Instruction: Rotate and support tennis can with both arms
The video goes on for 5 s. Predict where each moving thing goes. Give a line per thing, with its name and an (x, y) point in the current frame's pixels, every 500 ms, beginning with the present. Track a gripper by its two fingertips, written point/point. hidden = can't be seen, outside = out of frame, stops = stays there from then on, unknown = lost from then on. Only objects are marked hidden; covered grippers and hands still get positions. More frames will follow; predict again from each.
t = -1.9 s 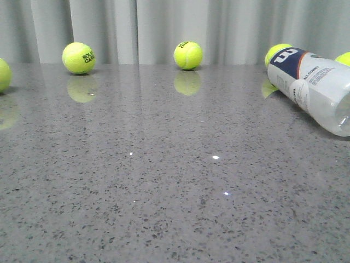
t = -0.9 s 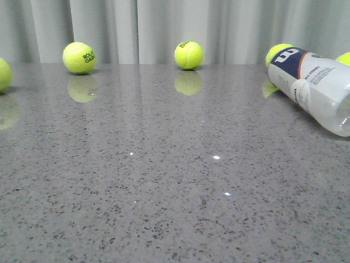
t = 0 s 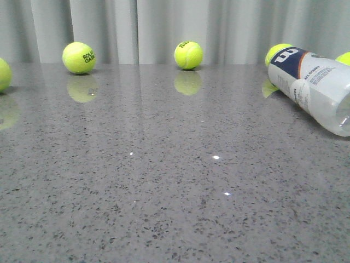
white and blue tennis ball can: (314, 88) (314, 88) (317, 87) (295, 78) (247, 70) (221, 87) (205, 98) (206, 101) (209, 112) (210, 117) (206, 105)
robot's right gripper: outside outside (326, 59)/outside (313, 76)/outside (241, 70)/(241, 55) (237, 98)/(229, 80) (241, 103)/(231, 84) (255, 28)/(251, 22) outside outside outside

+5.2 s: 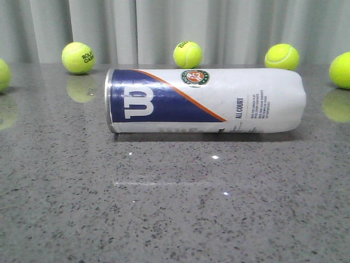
white and blue tennis ball can: (205, 101) (207, 110) (210, 119) (208, 110) (216, 94) (210, 33) (143, 5) (112, 33) (106, 37) (93, 36) (83, 36)
robot's left gripper: outside outside outside (50, 75)/(73, 32) (150, 90)/(157, 63) outside outside outside outside outside outside

